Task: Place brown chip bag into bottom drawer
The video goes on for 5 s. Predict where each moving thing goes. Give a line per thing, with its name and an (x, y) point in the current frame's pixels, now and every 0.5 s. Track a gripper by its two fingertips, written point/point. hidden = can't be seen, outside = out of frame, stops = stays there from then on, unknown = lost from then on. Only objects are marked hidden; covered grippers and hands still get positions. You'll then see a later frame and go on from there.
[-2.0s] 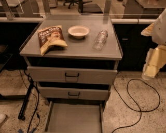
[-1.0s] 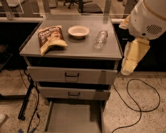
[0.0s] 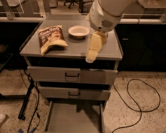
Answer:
robot gripper: (89, 61)/(86, 18) (82, 60)/(79, 21) (76, 57)/(73, 19) (70, 51)/(68, 15) (64, 45)/(63, 11) (54, 43)/(53, 11) (46, 40)/(45, 11) (45, 41)/(45, 12) (43, 44)/(45, 17) (45, 48)/(46, 21) (47, 53)/(48, 26)

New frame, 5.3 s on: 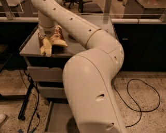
brown chip bag: (51, 39) (51, 39) (51, 38) (51, 37) (51, 37) (50, 36) (49, 37) (48, 36) (48, 37) (47, 41) (48, 46)
robot gripper: (49, 56)/(49, 29) (48, 54)/(49, 31) (47, 51)/(49, 34) (47, 48)/(48, 39) (47, 46)/(48, 41) (46, 45)/(47, 40) (41, 39)/(43, 36) (40, 36)/(41, 33) (39, 37)/(41, 34) (39, 40)/(40, 36) (38, 46)/(40, 43)

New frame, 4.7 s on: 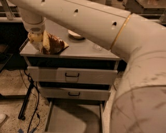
brown chip bag: (47, 43) (48, 48) (47, 55) (46, 62) (45, 68) (50, 82) (55, 98) (53, 102) (50, 115) (49, 122) (51, 124)
robot gripper: (38, 42)/(40, 39) (38, 48)/(39, 45) (35, 54)/(37, 51) (31, 61)/(33, 57) (28, 66)/(31, 62) (36, 80)/(38, 77) (44, 96)/(46, 92) (42, 100)/(45, 96) (40, 113)/(42, 110) (39, 120)/(41, 117) (42, 122)/(44, 119)

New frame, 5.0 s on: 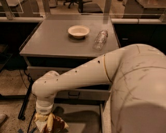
brown chip bag: (51, 124) (55, 122) (57, 122) (61, 121) (70, 119) (75, 120) (76, 120) (76, 120) (76, 121) (77, 122) (78, 122)
robot gripper: (42, 122)/(44, 119) (48, 120)/(50, 117) (50, 119)/(52, 117) (55, 118)/(58, 116) (64, 116)/(66, 114) (69, 117)/(72, 115) (72, 117)/(74, 115) (72, 117)/(74, 115) (73, 118)/(75, 116) (73, 118)/(76, 117) (74, 119)/(77, 118)

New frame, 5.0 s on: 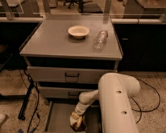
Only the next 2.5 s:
robot gripper: (74, 119)/(77, 118) (74, 120)/(76, 118) (73, 121)/(75, 119) (73, 121)/(75, 119) (73, 121)/(75, 119) (71, 124)/(78, 120)

